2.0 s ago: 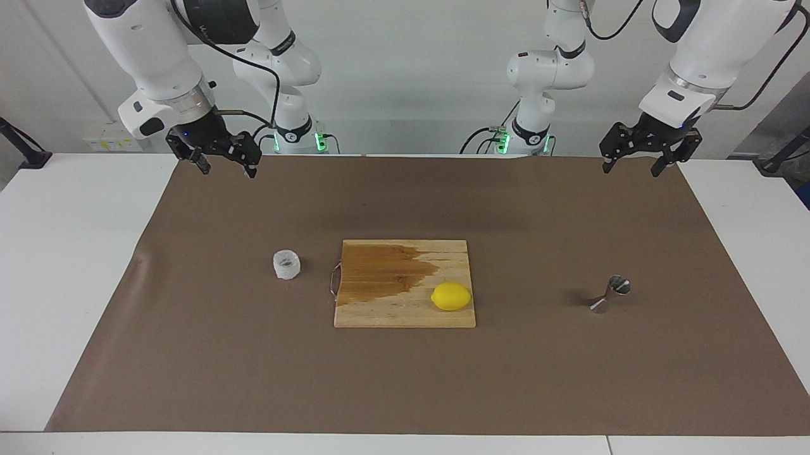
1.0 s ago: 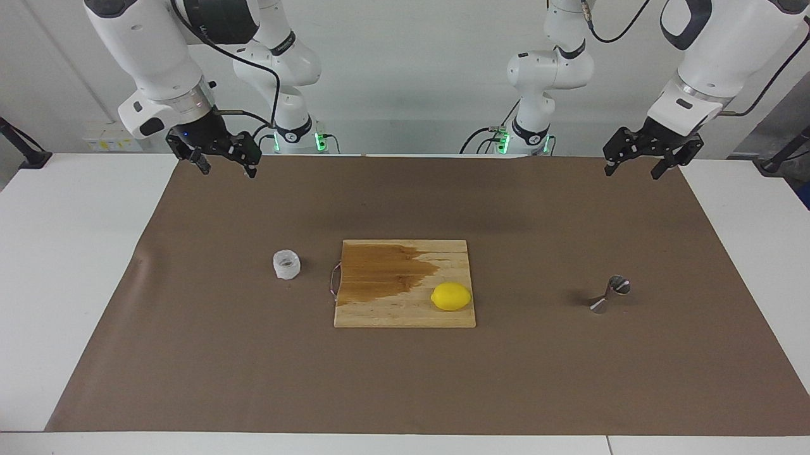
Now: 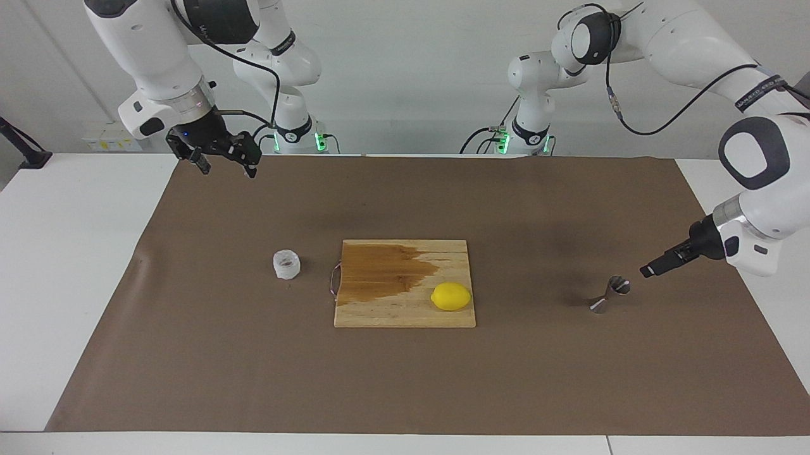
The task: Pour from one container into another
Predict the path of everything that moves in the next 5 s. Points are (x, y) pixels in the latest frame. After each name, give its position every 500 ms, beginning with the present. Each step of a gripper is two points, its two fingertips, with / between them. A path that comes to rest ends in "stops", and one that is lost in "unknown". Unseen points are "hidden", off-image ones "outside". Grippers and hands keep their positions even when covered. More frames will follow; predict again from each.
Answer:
robot's left gripper: (647, 272)/(673, 257) (666, 300)/(678, 277) (681, 317)/(673, 285) (679, 323)/(664, 289) (667, 326)/(648, 292) (649, 316)/(630, 283) (633, 311)/(615, 278) (625, 313)/(605, 281) (615, 311)/(596, 280) (605, 301)/(600, 292) (610, 297)/(605, 290)

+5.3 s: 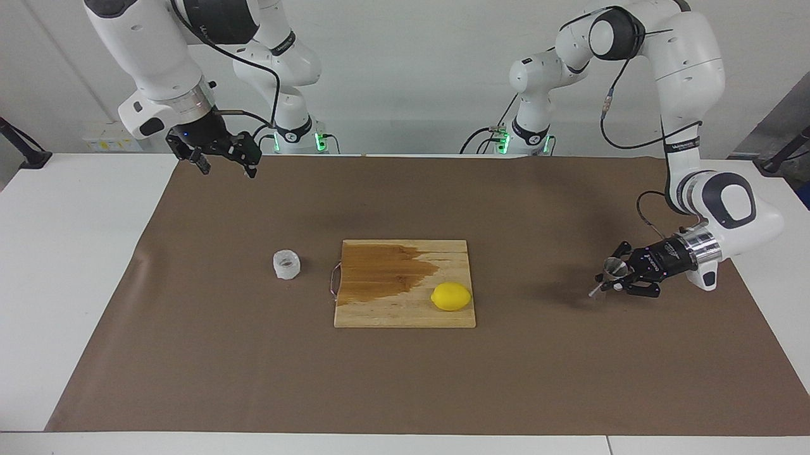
metal jigger: (607, 279) (549, 262) (500, 253) (460, 247) (423, 247) (410, 251) (407, 257) stops
robot's left gripper: (602, 288)/(597, 280) (543, 271)/(540, 263) (493, 263)/(491, 255) (454, 255)/(453, 247) (411, 257)/(410, 249) (406, 258)/(404, 251) (403, 267)/(401, 260) (402, 272)/(401, 265) (402, 275)/(399, 261) (411, 280)/(407, 252) (416, 271)/(419, 247)

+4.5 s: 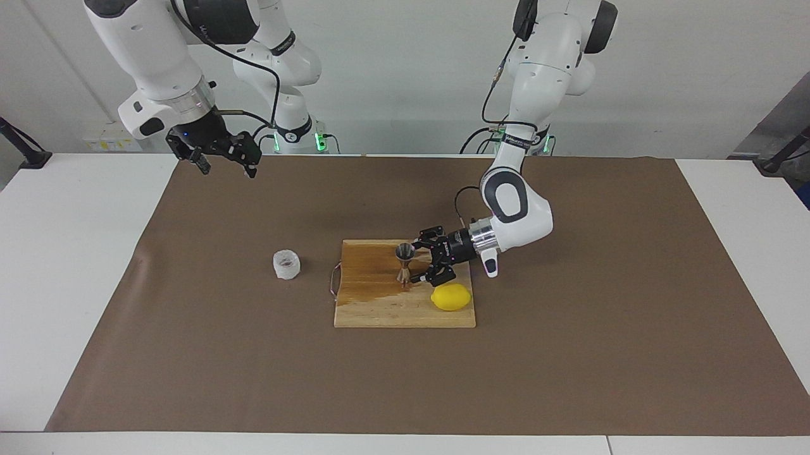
small white cup: (286, 264) (286, 264) (286, 264) (286, 264) (286, 264) (286, 264) (286, 264) (286, 264) (286, 264) (288, 269) (327, 258)
robot's left gripper: (411, 281)/(407, 252) (415, 272)/(418, 247) (434, 262)/(449, 245) (474, 248)/(504, 240) (539, 226)/(575, 227) (582, 211)/(622, 213) (602, 185)/(647, 186) (605, 184)/(650, 185) (601, 182)/(645, 183) (605, 181)/(650, 182) (608, 176)/(652, 177)
robot's right gripper: (209, 171)/(252, 174) (201, 159)/(244, 162) (182, 181)/(225, 163) (194, 217)/(220, 185) (226, 255)/(241, 223) (264, 279)/(275, 248) (280, 276)/(288, 246) (291, 279)/(297, 250) (293, 277)/(297, 259) (293, 281)/(298, 265) (336, 271)/(341, 253)

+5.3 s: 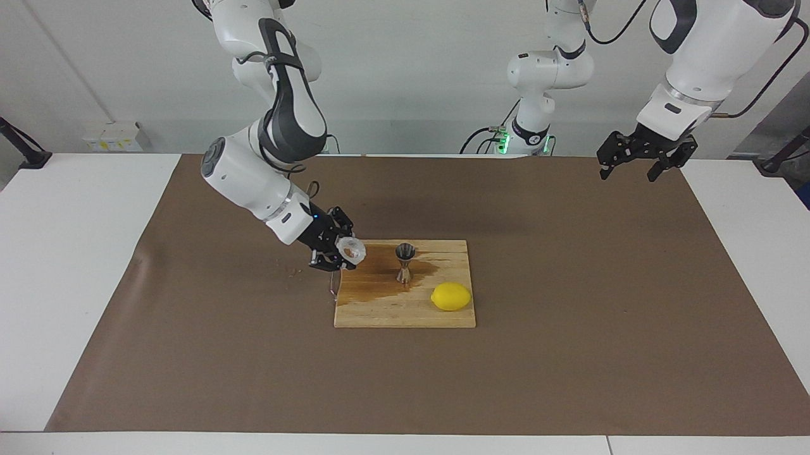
small white cup: (351, 252) (386, 237) (390, 235) (387, 234) (382, 233) (380, 231) (384, 234) stops
robot's right gripper: (354, 268)/(359, 249) (384, 254)/(389, 237) (387, 252)/(391, 235) (381, 253)/(385, 237) (383, 249)/(387, 233) (382, 246)/(385, 232) (386, 249)/(389, 234) stops

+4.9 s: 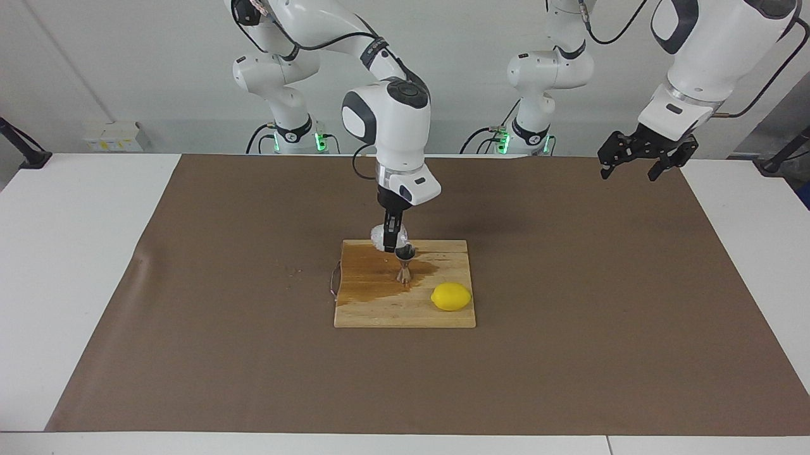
small white cup: (389, 238) (385, 238) (382, 236) (360, 250) (322, 256) (294, 254) (281, 257) stops
robot's right gripper: (390, 251)/(392, 237) (385, 253)/(389, 238) (379, 253)/(384, 237) (358, 268)/(364, 250) (327, 272)/(332, 254) (294, 271)/(300, 255) (289, 268)/(293, 254) (285, 270)/(293, 241) (280, 252)/(290, 221) (277, 229)/(297, 199) (267, 209)/(301, 189)

